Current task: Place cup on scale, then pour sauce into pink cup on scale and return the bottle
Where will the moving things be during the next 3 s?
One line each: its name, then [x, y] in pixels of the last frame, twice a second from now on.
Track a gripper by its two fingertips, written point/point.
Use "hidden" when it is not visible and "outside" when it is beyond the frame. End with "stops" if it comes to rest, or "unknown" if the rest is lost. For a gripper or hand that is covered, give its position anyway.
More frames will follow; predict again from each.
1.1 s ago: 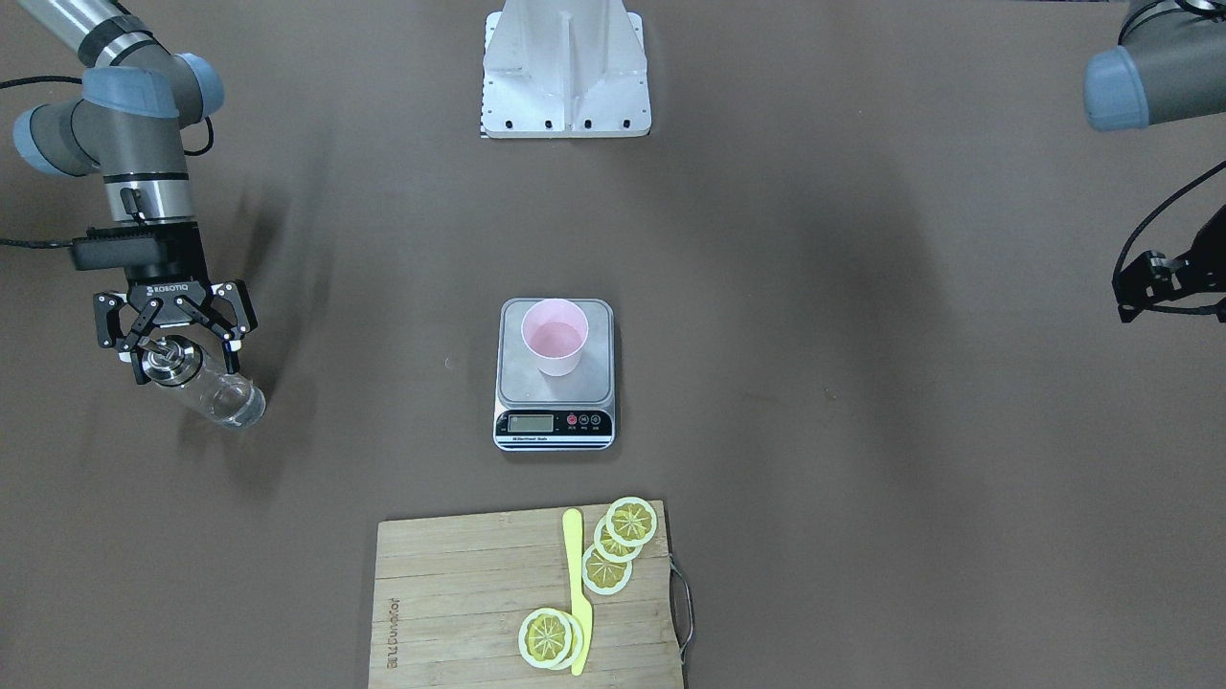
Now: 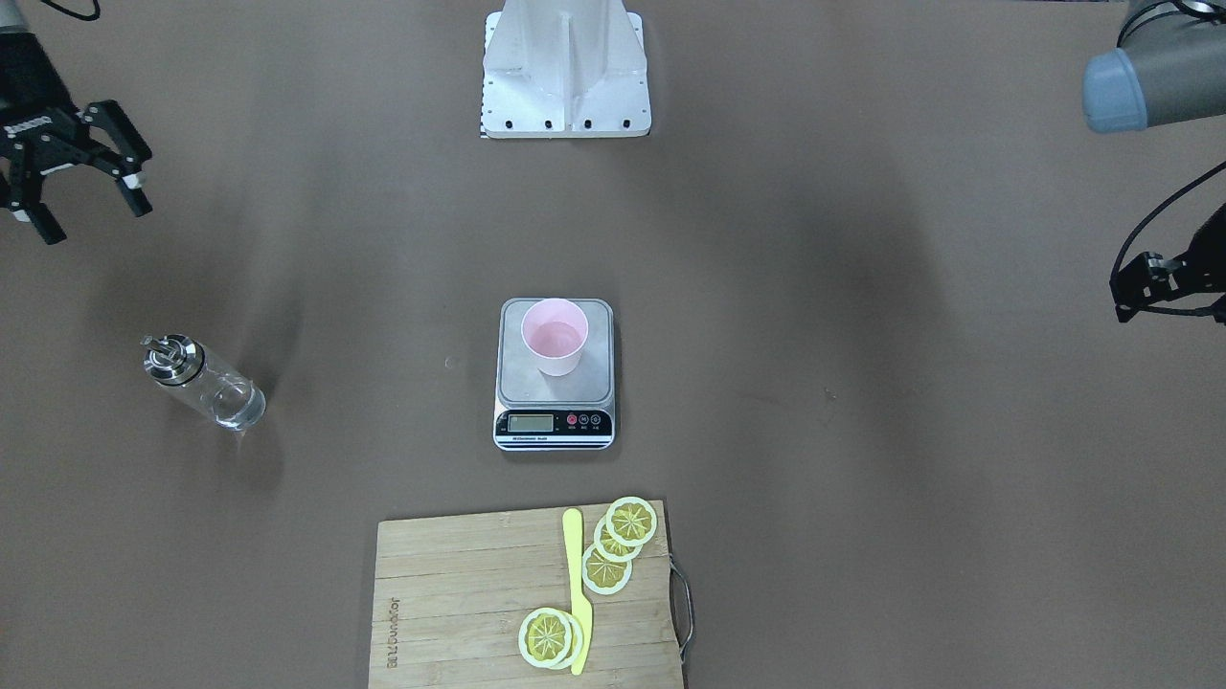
robot's left gripper: [1212, 317]/[1123, 316] [1212, 317]/[1123, 316] [1211, 317]/[1122, 315] [1221, 315]/[1131, 314] outside/[1191, 294] outside outside
robot's right gripper: [141, 216]/[61, 241] outside outside outside outside outside outside

